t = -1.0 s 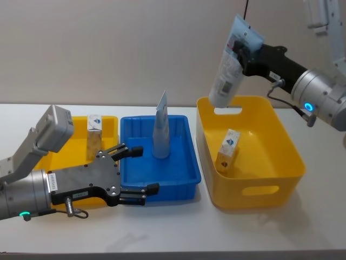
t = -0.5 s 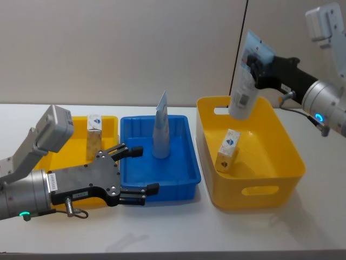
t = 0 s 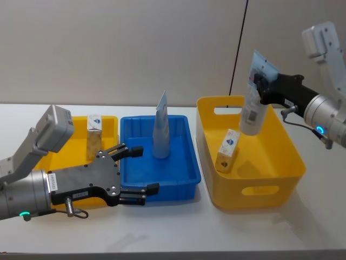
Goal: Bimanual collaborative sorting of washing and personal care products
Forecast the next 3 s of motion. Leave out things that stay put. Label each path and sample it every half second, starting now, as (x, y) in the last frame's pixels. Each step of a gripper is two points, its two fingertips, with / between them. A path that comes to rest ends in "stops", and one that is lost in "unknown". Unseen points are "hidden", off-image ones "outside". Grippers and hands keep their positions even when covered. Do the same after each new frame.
blue and white tube: (258, 92) (261, 120) (265, 148) (269, 175) (265, 176) (261, 177) (258, 177)
robot's right gripper: (257, 75)/(261, 73) (258, 81)/(264, 79) (250, 86)/(272, 77) (245, 90)/(276, 77) (233, 104)/(262, 89) (221, 131)/(246, 112) (215, 152)/(238, 130)

